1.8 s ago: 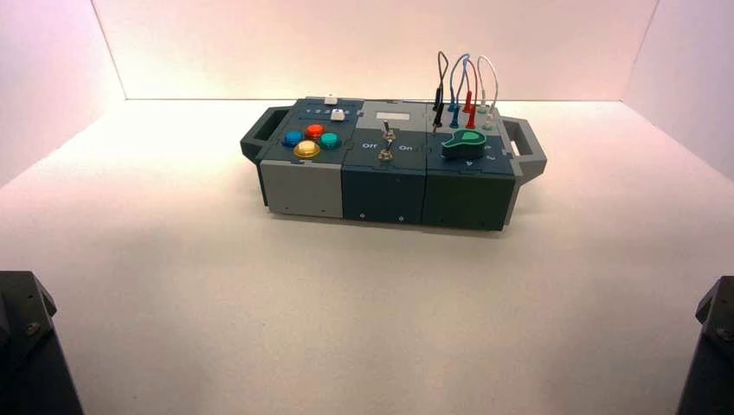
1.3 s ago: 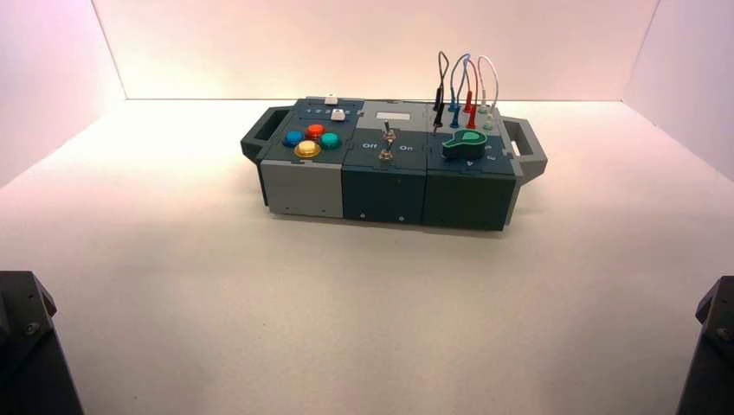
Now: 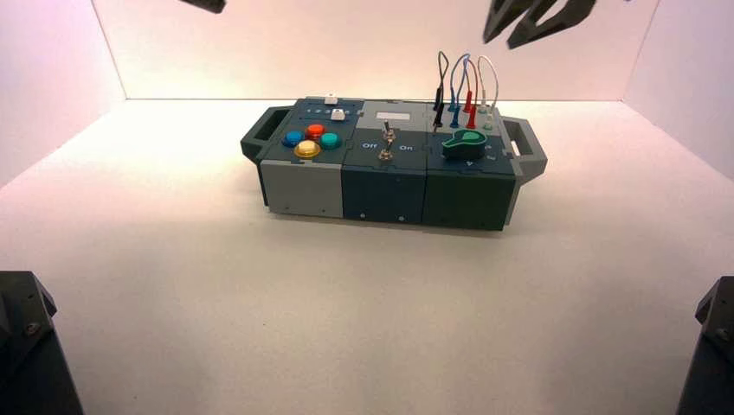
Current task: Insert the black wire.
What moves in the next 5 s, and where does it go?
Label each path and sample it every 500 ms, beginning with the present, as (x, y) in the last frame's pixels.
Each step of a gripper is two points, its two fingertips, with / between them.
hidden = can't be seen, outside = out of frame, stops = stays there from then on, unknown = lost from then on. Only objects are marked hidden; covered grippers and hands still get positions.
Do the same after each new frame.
robot's right gripper: (477, 22)/(530, 40) (441, 66)/(491, 81) (428, 85)/(476, 98) (421, 92)/(468, 104) (418, 95)/(462, 106) (420, 100)/(456, 109) (423, 100)/(451, 106) (439, 112)/(441, 112) (440, 101)/(443, 102) (445, 91)/(447, 92) (442, 84)/(445, 84)

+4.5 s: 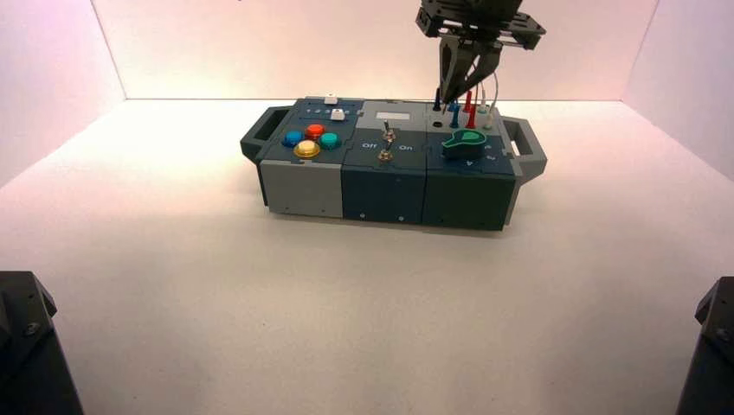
robot's right gripper: (445, 91)/(447, 92) (442, 84)/(445, 84) (439, 99)/(442, 99) (438, 100)/(440, 100) (436, 103)/(438, 102) (434, 104)/(437, 104) (438, 107)/(441, 107) (437, 115)/(439, 114) (429, 120)/(449, 116) (430, 86)/(467, 81) (453, 62)/(494, 58)

